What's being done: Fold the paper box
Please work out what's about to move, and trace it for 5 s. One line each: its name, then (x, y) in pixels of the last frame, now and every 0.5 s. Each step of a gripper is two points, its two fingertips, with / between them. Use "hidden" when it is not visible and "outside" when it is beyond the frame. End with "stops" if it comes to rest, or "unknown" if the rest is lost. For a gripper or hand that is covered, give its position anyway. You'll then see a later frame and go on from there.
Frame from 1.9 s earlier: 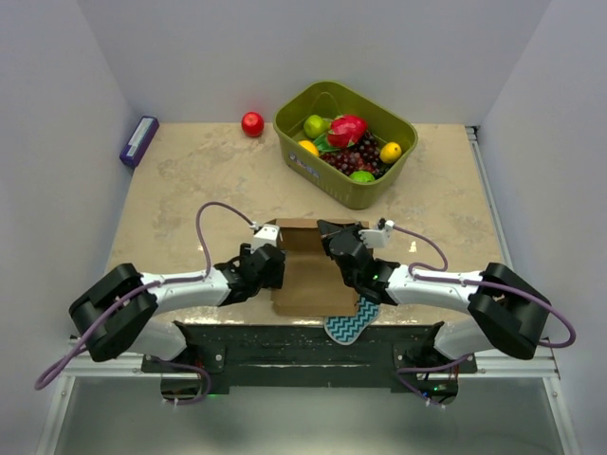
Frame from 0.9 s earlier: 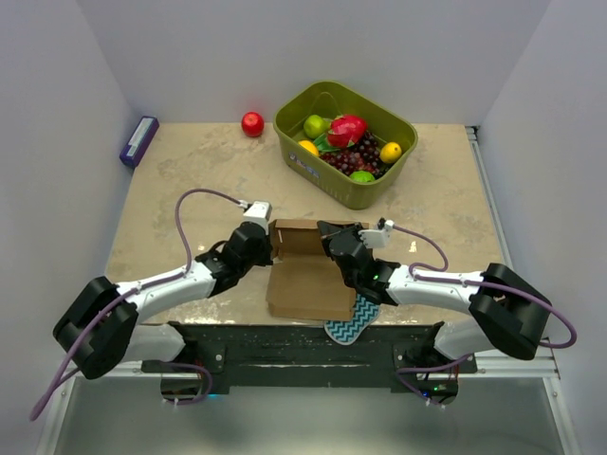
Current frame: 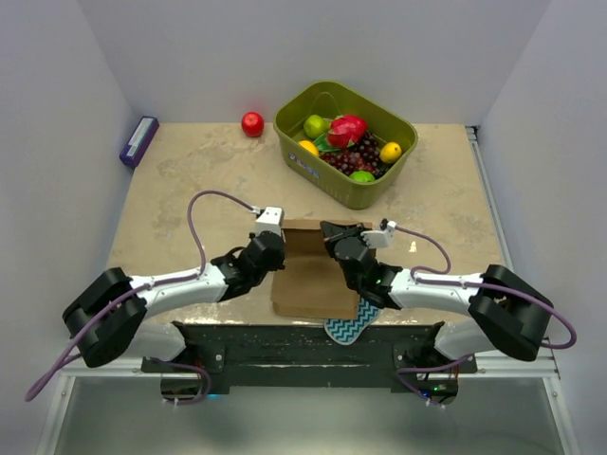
brown cardboard box: (320, 267) (322, 270) (322, 270) (322, 270) (322, 270) (322, 270) (322, 270) (322, 270) (320, 270) (317, 265) (312, 256)
robot's left gripper: (280, 248)/(281, 249) (279, 265)/(291, 268) (269, 250)/(288, 256) (253, 244)/(271, 247) (259, 246)/(275, 249) (271, 243)/(285, 248) (277, 242)/(290, 248) (281, 241)/(291, 246) (286, 240)/(289, 241) (284, 238)/(286, 239) (272, 230)/(274, 231)
robot's right gripper: (323, 223)/(323, 223) (326, 229)/(326, 229) (327, 229)/(327, 229) (327, 230)/(327, 230) (327, 230)/(327, 230) (327, 230)/(327, 230) (327, 230)/(327, 230) (327, 230)/(327, 230) (326, 229)/(326, 229) (327, 230)/(327, 230) (335, 211)/(357, 219)

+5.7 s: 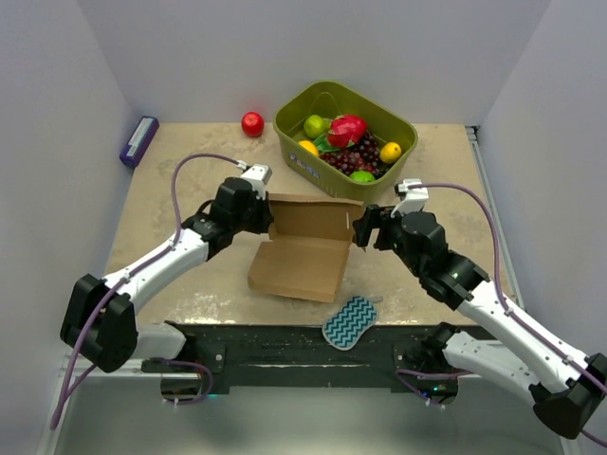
brown cardboard box: (305, 245) (304, 247) (302, 247) (299, 249) (296, 252) stops
robot's left gripper: (271, 217)/(272, 218) (271, 218)/(272, 218) (267, 216)/(269, 216) (266, 229)/(268, 229) (258, 227)/(260, 227) (247, 226)/(270, 227) (239, 229)/(270, 230) (241, 211)/(265, 211) (245, 215)/(265, 217) (247, 216)/(263, 217) (252, 216)/(264, 217)
robot's right gripper: (355, 222)/(384, 218) (363, 229)/(364, 229) (360, 232)/(360, 232) (357, 239)/(357, 239) (345, 236)/(369, 233) (348, 235)/(376, 233) (346, 214)/(373, 214) (317, 204)/(341, 203) (320, 212)/(339, 214) (323, 217)/(340, 219) (324, 221)/(340, 224)

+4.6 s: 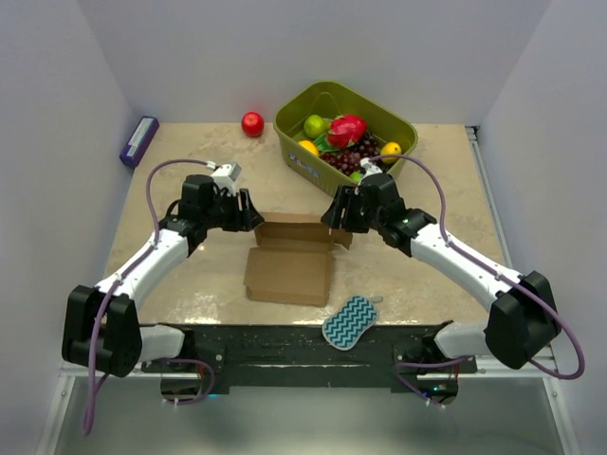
robot's right gripper: (323, 219)/(340, 221) (324, 221)/(339, 225) (321, 217)/(333, 222) (319, 210)/(327, 216) (319, 212)/(323, 217) (320, 210)/(320, 210) (318, 206)/(326, 217) (309, 230)/(323, 231) (331, 240)/(334, 240) (345, 238)/(345, 238) (338, 232)/(338, 232)

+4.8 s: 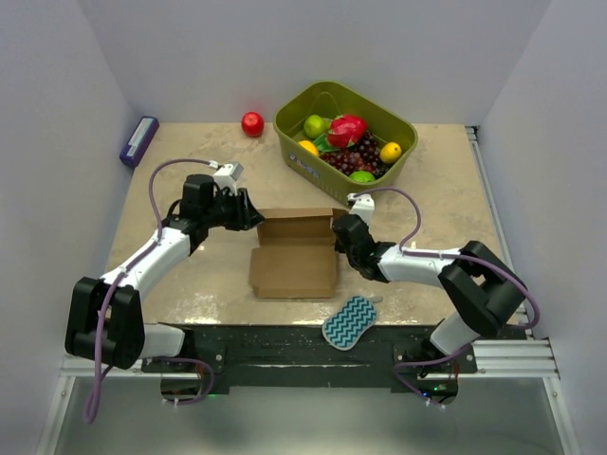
robot's right gripper: (342, 233)/(342, 233) (333, 232)/(333, 232) (330, 238)/(330, 238) (328, 239)/(328, 239) (325, 237)/(325, 237) (324, 240)/(324, 240) (324, 239)/(324, 239) (316, 242)/(325, 241) (316, 260)/(322, 258) (326, 270)/(330, 269) (331, 275)/(332, 275)

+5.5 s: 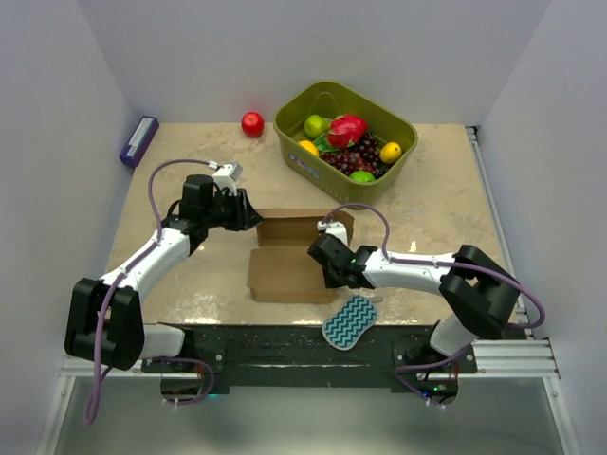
brown cardboard box: (296, 254) (297, 254) (297, 255) (298, 254) (299, 253) (302, 250) (303, 249) (303, 249) (306, 248) stops
robot's left gripper: (256, 217)/(262, 218) (255, 217)/(262, 218) (255, 222)/(262, 223) (255, 222)/(262, 223) (255, 222)/(261, 223) (243, 219)/(265, 222) (258, 205)/(282, 214) (311, 258)/(326, 268) (315, 268)/(326, 274) (322, 265)/(330, 269) (322, 265)/(333, 270)
robot's right gripper: (331, 278)/(332, 278) (328, 276)/(330, 276) (333, 249)/(350, 247) (355, 232)/(377, 231) (351, 224)/(355, 223) (351, 222)/(351, 222) (350, 223)/(350, 223) (350, 223)/(350, 223) (350, 223)/(350, 223) (351, 223)/(351, 223) (348, 228)/(348, 228)

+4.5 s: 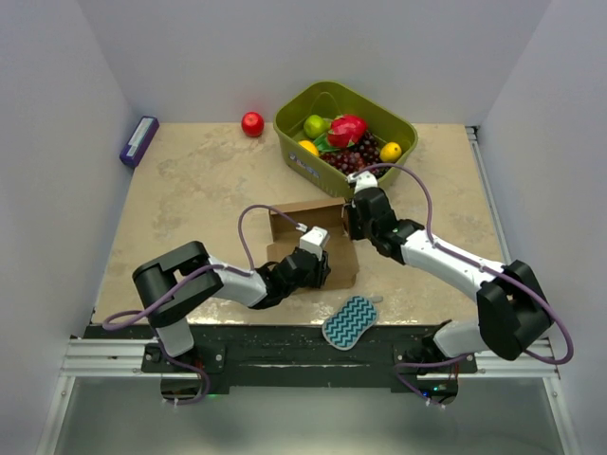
robot's left gripper: (322, 265)/(330, 269) (322, 265)/(334, 270) (305, 258)/(329, 270) (247, 198)/(274, 199) (256, 221)/(276, 221) (262, 221)/(276, 220) (264, 218)/(276, 217) stops
robot's right gripper: (351, 224)/(351, 224) (348, 228)/(348, 228) (350, 229)/(350, 229) (350, 229)/(350, 229) (350, 229)/(350, 229) (346, 230)/(348, 230) (352, 226)/(367, 224) (360, 223)/(373, 222) (346, 220)/(356, 217) (338, 217)/(349, 214) (334, 217)/(345, 212)

